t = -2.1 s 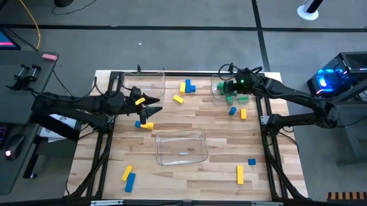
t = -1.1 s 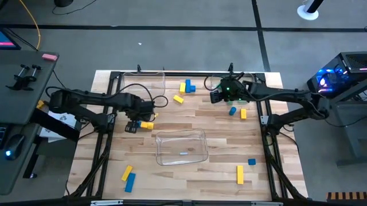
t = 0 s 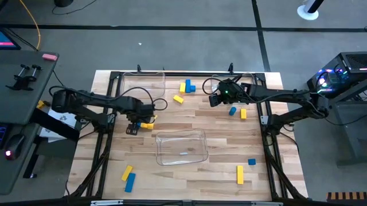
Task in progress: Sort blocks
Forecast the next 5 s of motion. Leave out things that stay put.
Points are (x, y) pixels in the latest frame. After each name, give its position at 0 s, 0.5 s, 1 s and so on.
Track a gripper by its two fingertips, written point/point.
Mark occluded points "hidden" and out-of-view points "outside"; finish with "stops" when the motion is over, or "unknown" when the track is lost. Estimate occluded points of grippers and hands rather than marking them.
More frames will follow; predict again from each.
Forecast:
blue cube: (138, 124) (138, 124) hidden hidden hidden hidden hidden hidden (136, 85) stops
robot's left gripper: (139, 117)/(137, 126) (137, 120)/(135, 128) (142, 119)/(141, 128) (142, 119)/(141, 127) (141, 120)/(139, 127) (137, 122)/(136, 125) (155, 99)/(156, 102) (142, 77)/(147, 82) (156, 108)/(160, 117) (129, 167)/(133, 177) (125, 188)/(135, 193)

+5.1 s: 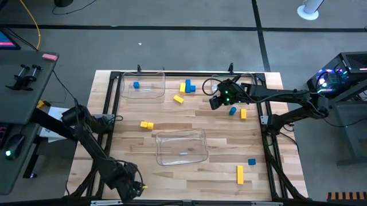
long blue block: hidden hidden hidden (148, 117) (145, 85) (150, 86) stops
blue cylinder: (233, 111) (233, 111) (233, 111) (233, 111) (233, 111) hidden hidden hidden hidden hidden (199, 93)
robot's left gripper: (124, 186)/(134, 190) (124, 186)/(135, 189) (130, 187)/(135, 188) (145, 138)/(147, 140) (140, 80)/(142, 82) (143, 82)/(147, 85) (155, 82)/(159, 86) (166, 91)/(168, 96) (171, 93)/(171, 99) (170, 96)/(170, 102) (124, 70)/(120, 78)
robot's right gripper: (210, 101)/(215, 99) (210, 103)/(215, 100) (210, 103)/(215, 100) (210, 103)/(215, 101) (200, 109)/(204, 107) (199, 111)/(203, 110) (204, 98)/(209, 98) (233, 111)/(240, 111) (230, 110)/(237, 110) (229, 111)/(234, 110) (204, 100)/(208, 99)

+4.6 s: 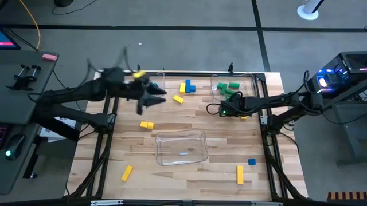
blue cylinder: hidden (199, 93) (160, 85) (161, 88) (162, 90) (162, 90) (162, 90) hidden hidden hidden (162, 88)
blue cube: (193, 89) (193, 89) hidden hidden (193, 89) (193, 89) (193, 89) (180, 88) (165, 87) (151, 93) (146, 99)
robot's left gripper: (166, 93)/(166, 99) (123, 68)/(120, 76) (137, 74)/(134, 81) (137, 74)/(134, 81) (142, 76)/(139, 83) (149, 77)/(147, 83) (153, 77)/(152, 83) stops
robot's right gripper: (229, 111)/(233, 111) (194, 93)/(198, 92) (157, 86)/(160, 84) (152, 80)/(159, 76) (188, 82)/(194, 75) (192, 94)/(194, 86) (193, 95)/(194, 87) (193, 89)/(193, 85) (164, 83)/(166, 80) (154, 86)/(160, 79) (176, 72)/(182, 67)

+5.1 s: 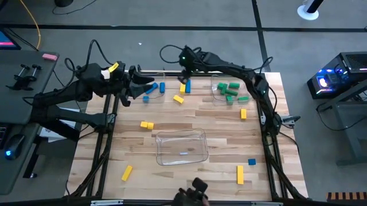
long blue block: (188, 86) (188, 86) (188, 86) (188, 86) hidden hidden hidden (181, 118) stops
robot's left gripper: (154, 79)/(153, 85) (154, 80)/(153, 86) (156, 79)/(156, 85) (157, 81)/(157, 87) (157, 81)/(157, 87) (157, 82)/(157, 87) (162, 86)/(161, 92) (162, 92)/(162, 100) (170, 115)/(169, 122) (178, 115)/(175, 121) (178, 114)/(175, 119)
robot's right gripper: (183, 74)/(187, 70) (189, 87)/(189, 87) (188, 85)/(188, 85) (188, 89)/(188, 89) (195, 102)/(195, 101) (190, 120)/(190, 120) (183, 118)/(183, 118) (189, 97)/(189, 97) (221, 95)/(221, 95) (222, 115)/(222, 115) (218, 116)/(218, 116)

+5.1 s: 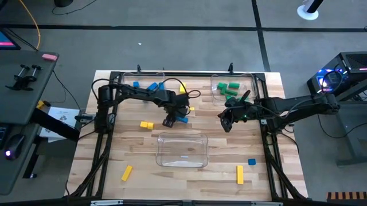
long blue block: (181, 118) (181, 118) (167, 88) (146, 82) (149, 87) (153, 91) (157, 95) stops
robot's left gripper: (178, 114)/(175, 120) (176, 116)/(175, 119) (162, 88)/(163, 91) (140, 85)/(143, 89) (148, 78)/(154, 84) (159, 85)/(162, 92) (161, 86)/(164, 94) (161, 86)/(164, 94) (161, 86)/(164, 94) (162, 87)/(164, 94) (158, 85)/(159, 96)
robot's right gripper: (218, 116)/(218, 116) (218, 115)/(218, 115) (214, 109)/(214, 109) (213, 105)/(213, 105) (211, 111)/(213, 110) (243, 153)/(246, 148) (250, 171)/(250, 165) (252, 167)/(252, 157) (252, 167)/(253, 158) (249, 163)/(249, 159) (195, 116)/(197, 111)

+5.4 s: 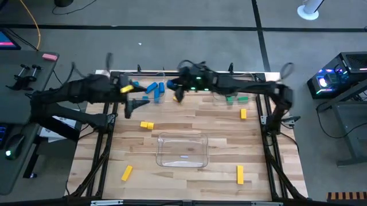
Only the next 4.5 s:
blue cube: (170, 84) (158, 93) (151, 100) stops
robot's left gripper: (148, 90)/(150, 100) (136, 80)/(138, 89) (137, 80)/(140, 90) (144, 88)/(146, 97) (147, 95)/(149, 104) stops
robot's right gripper: (169, 86)/(171, 82) (147, 80)/(151, 78) (152, 79)/(157, 72) (185, 102)/(186, 96) (213, 122)/(216, 117) (235, 161)/(241, 159) (235, 174)/(242, 173) (238, 170)/(244, 169) (242, 167)/(249, 167) (243, 164)/(250, 164)

